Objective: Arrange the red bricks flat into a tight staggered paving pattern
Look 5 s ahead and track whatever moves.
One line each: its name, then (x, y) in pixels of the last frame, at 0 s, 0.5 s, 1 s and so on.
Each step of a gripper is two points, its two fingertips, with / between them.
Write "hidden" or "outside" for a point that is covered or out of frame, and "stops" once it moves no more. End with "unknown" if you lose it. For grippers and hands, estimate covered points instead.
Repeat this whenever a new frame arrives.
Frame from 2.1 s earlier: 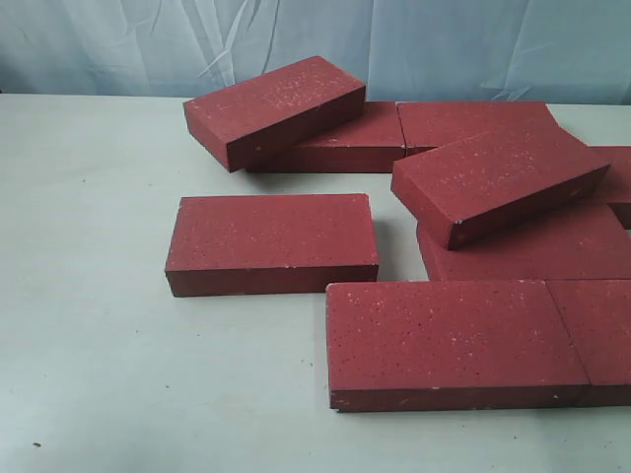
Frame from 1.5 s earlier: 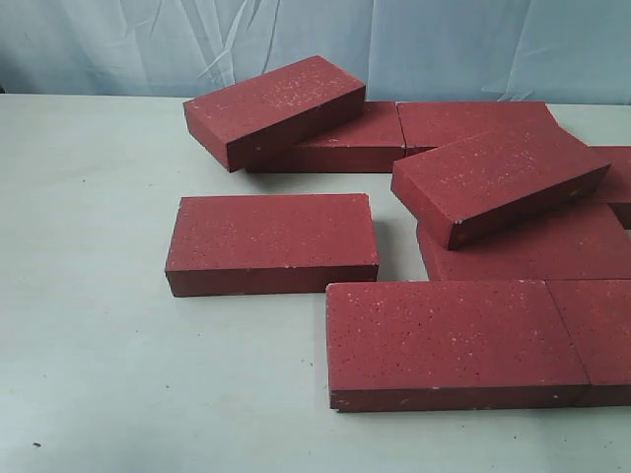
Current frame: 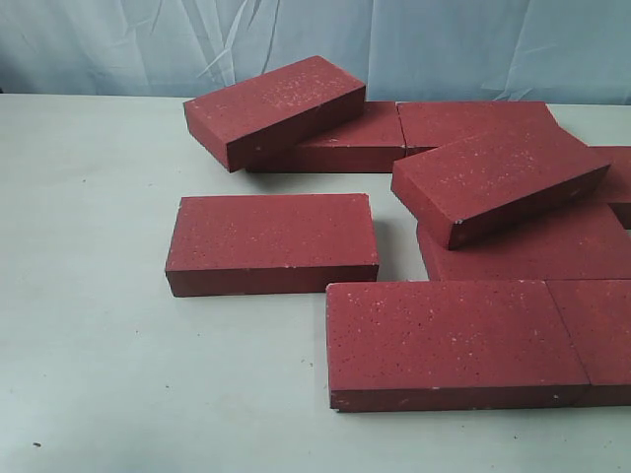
red brick: (500, 182) (500, 182) (500, 182) (500, 182) (500, 182) (500, 182) (500, 182) (487, 186) (470, 192) (409, 211) (330, 239)
robot's right gripper: outside outside outside outside (624, 109)/(624, 109) (560, 98)/(560, 98) (603, 104)/(603, 104) (585, 134)/(585, 134) (537, 150)/(537, 150) (481, 166)/(481, 166) (410, 182)/(410, 182)

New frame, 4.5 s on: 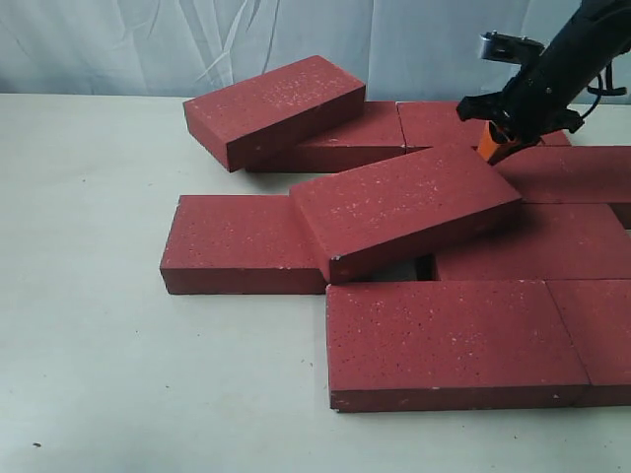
red brick: (405, 212) (324, 241) (265, 278) (264, 279) (264, 279) (264, 279) (264, 279) (263, 277) (250, 248) (245, 239) (246, 241)
red brick: (268, 243) (267, 243) (224, 268) (223, 269) (223, 269) (223, 269) (223, 269) (223, 268) (224, 259) stops
robot's right gripper: (477, 167)/(477, 167) (404, 183)/(404, 183) (347, 203)/(347, 203) (348, 163)/(348, 163) (385, 94)/(385, 94) (437, 171)/(437, 171) (399, 262)/(399, 262) (289, 354)/(289, 354) (246, 276)/(246, 276) (242, 273)/(242, 273) (255, 282)/(255, 282)

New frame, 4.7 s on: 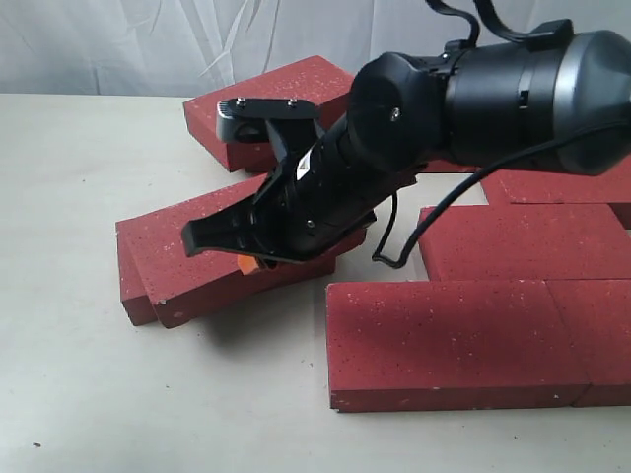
robot's left gripper: outside outside outside outside outside outside outside outside outside outside (42, 314)/(42, 314)
robot's right gripper: (242, 266)/(242, 266) (258, 286)/(258, 286) (273, 266)/(273, 266) (324, 247)/(324, 247) (332, 236)/(332, 236) (337, 242)/(337, 242) (342, 251)/(342, 251) (340, 247)/(340, 247) (332, 239)/(332, 239) (331, 229)/(331, 229) (345, 196)/(345, 196)

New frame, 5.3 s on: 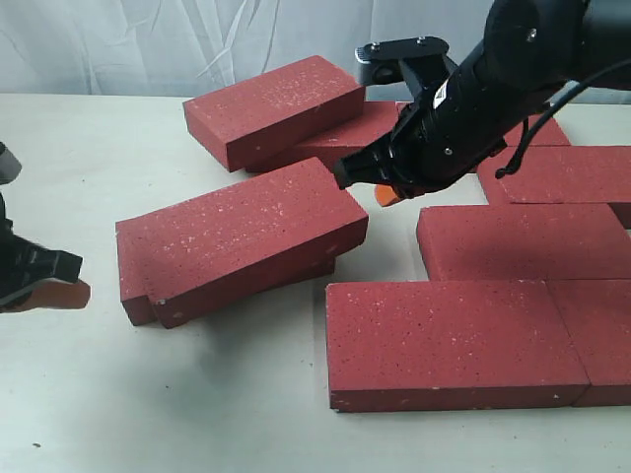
red brick: (246, 241) (246, 241) (251, 236) (260, 227) (243, 225) (221, 225) (214, 228) (206, 231) (209, 217) (230, 183) (279, 153)
red brick: (224, 255) (224, 255) (228, 252) (235, 246) (222, 243) (207, 241) stops
robot's left gripper: (79, 301)/(79, 301) (105, 275)/(105, 275) (118, 285)/(118, 285) (152, 258)/(153, 258) (134, 227)/(134, 227) (110, 219)/(111, 219) (97, 214)/(98, 214) (67, 235)/(68, 235) (98, 233)/(99, 233) (131, 207)/(131, 207) (171, 151)/(171, 151)
robot's right gripper: (377, 199)/(377, 199) (369, 207)/(369, 207) (375, 187)/(375, 187) (403, 199)/(403, 199) (359, 229)/(359, 229) (325, 244)/(325, 244) (314, 249)/(314, 249) (342, 220)/(342, 220) (316, 219)/(316, 219) (341, 178)/(341, 178) (375, 167)/(375, 167)

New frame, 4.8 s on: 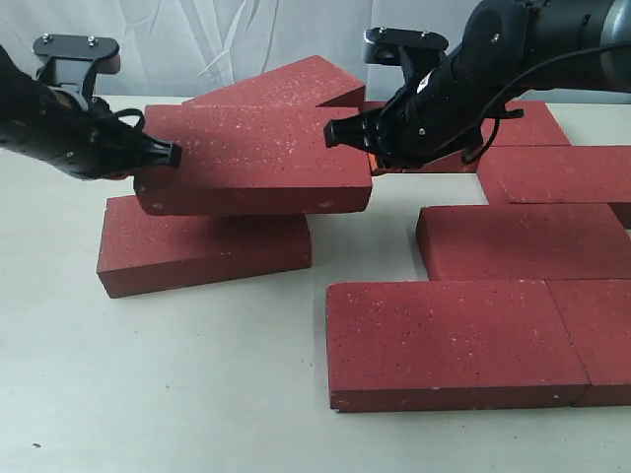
red brick: (253, 160) (317, 142) (366, 141) (388, 157) (342, 176) (313, 191) (306, 200) (306, 200) (312, 197) (321, 192) (337, 191)
red brick: (205, 238) (205, 238) (202, 240) (196, 242) (139, 268) (107, 270) (101, 272) stops
robot's left gripper: (153, 168)/(153, 168) (213, 138)/(213, 138) (295, 150)/(295, 150) (317, 197)/(317, 197) (255, 203)/(256, 203) (221, 205)/(221, 205) (210, 202)/(210, 202) (202, 197)/(202, 197) (218, 193)/(218, 193) (230, 193)/(230, 193) (247, 187)/(247, 187)
robot's right gripper: (360, 172)/(360, 172) (409, 157)/(409, 157) (482, 146)/(482, 146) (500, 141)/(500, 141) (433, 169)/(433, 169) (403, 196)/(403, 196) (434, 194)/(434, 194) (382, 213)/(382, 213) (344, 233)/(344, 233) (340, 214)/(340, 214) (340, 210)/(340, 210)

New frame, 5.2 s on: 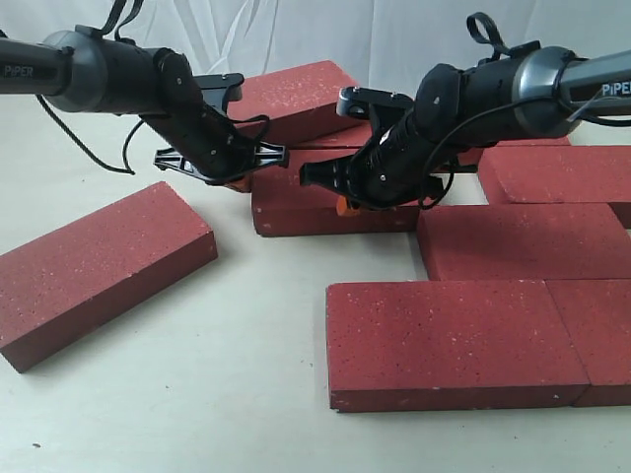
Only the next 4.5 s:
red brick: (344, 191) (362, 191) (376, 190) (382, 189) (389, 189) (405, 189) (411, 189) stops
robot's left gripper: (253, 188)/(254, 188) (265, 195)/(265, 195) (290, 182)/(291, 182) (273, 189)/(273, 189) (298, 198)/(298, 198) (322, 198)/(322, 197) (290, 193)/(291, 193) (231, 146)/(232, 146) (92, 205)/(93, 205) (71, 223)/(71, 223)
robot's right gripper: (340, 212)/(340, 212) (387, 155)/(387, 155) (403, 153)/(403, 153) (404, 155)/(404, 155) (404, 155)/(404, 155) (404, 154)/(404, 154) (404, 167)/(404, 167) (446, 227)/(446, 227) (495, 287)/(495, 287) (473, 278)/(473, 278)

